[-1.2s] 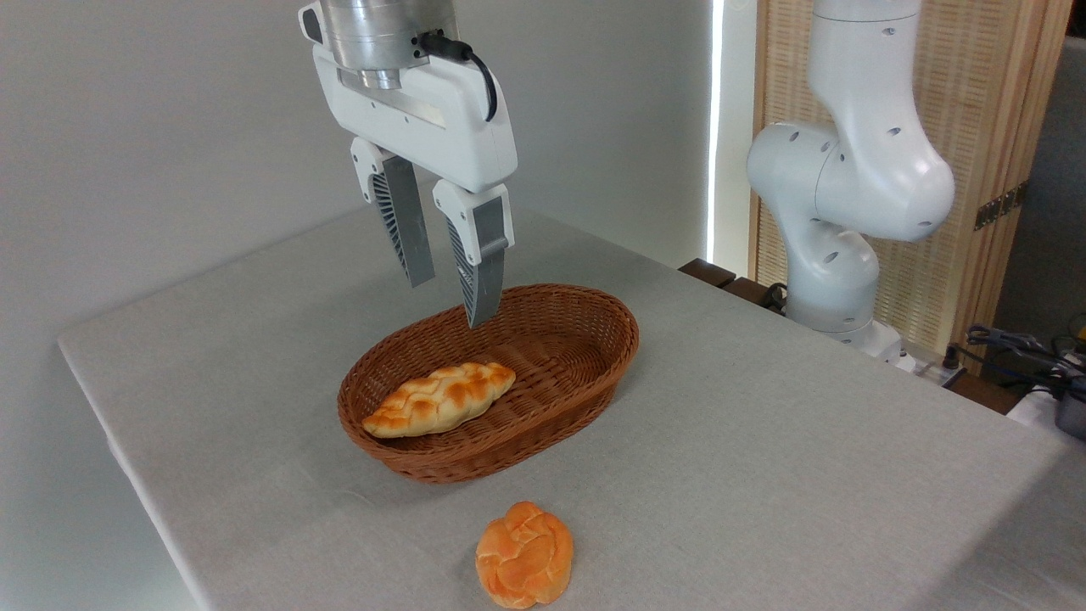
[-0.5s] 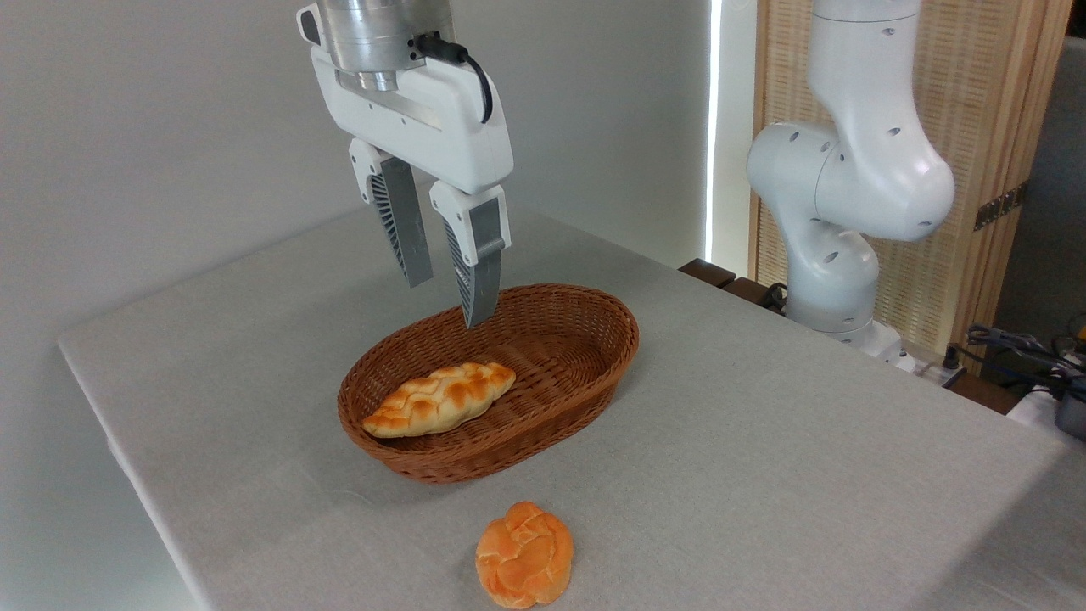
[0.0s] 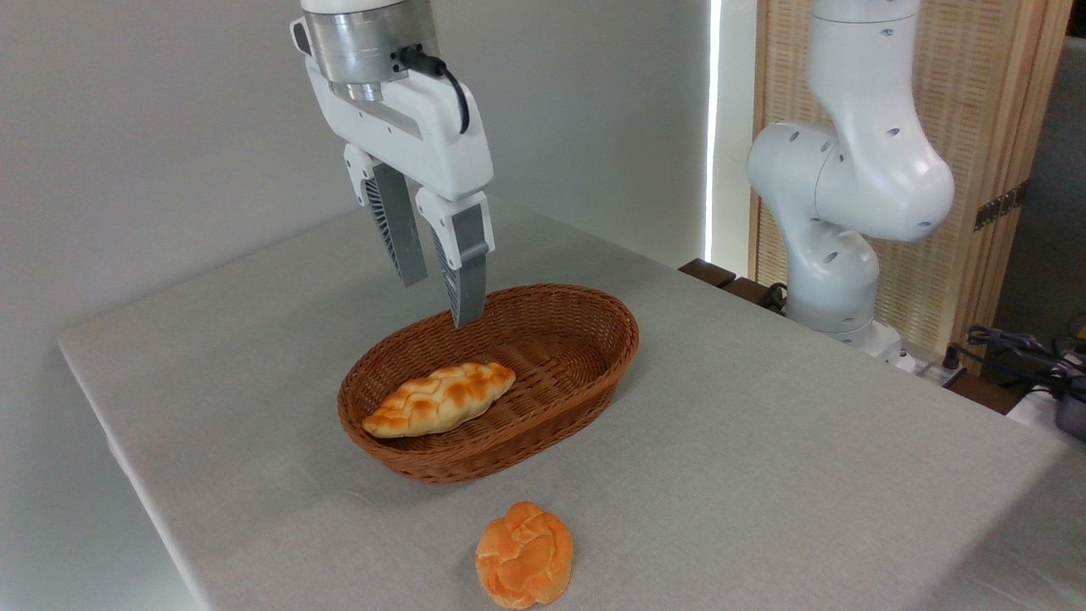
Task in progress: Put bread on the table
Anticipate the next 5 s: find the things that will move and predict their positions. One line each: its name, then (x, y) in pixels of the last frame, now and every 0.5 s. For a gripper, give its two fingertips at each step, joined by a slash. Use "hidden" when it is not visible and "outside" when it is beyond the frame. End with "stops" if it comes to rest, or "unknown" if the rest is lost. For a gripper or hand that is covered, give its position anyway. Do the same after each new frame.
long braided bread: (440, 399) (440, 399) (440, 399) (440, 399) (440, 399) (440, 399) (440, 399) (440, 399) (440, 360) (488, 349) (565, 373)
robot gripper: (416, 282)/(468, 322) (416, 302)/(462, 345) (425, 332)/(466, 374) (434, 362)/(471, 403) (435, 373)/(469, 414) (434, 380)/(467, 419) (433, 384)/(465, 423) (440, 392)/(460, 417) (446, 356)/(458, 371) (492, 341)/(508, 356) (568, 362)/(587, 378)

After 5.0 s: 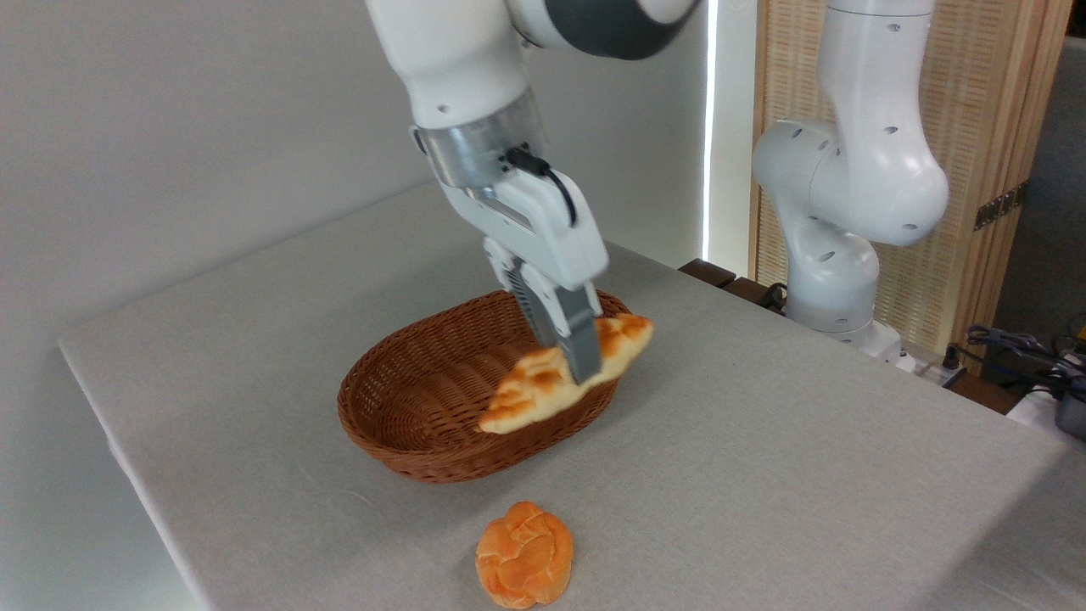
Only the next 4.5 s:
long braided bread: (565, 373) (687, 453) (689, 476) (674, 479) (680, 488) stops
robot gripper: (568, 362)/(587, 378) (685, 443)/(708, 463) (694, 467)/(718, 487) (666, 457)/(706, 487) (633, 436)/(699, 480) (584, 394)/(653, 440) (472, 297)/(543, 347) (414, 278)/(482, 323) (405, 269)/(465, 311) (412, 275)/(474, 316)

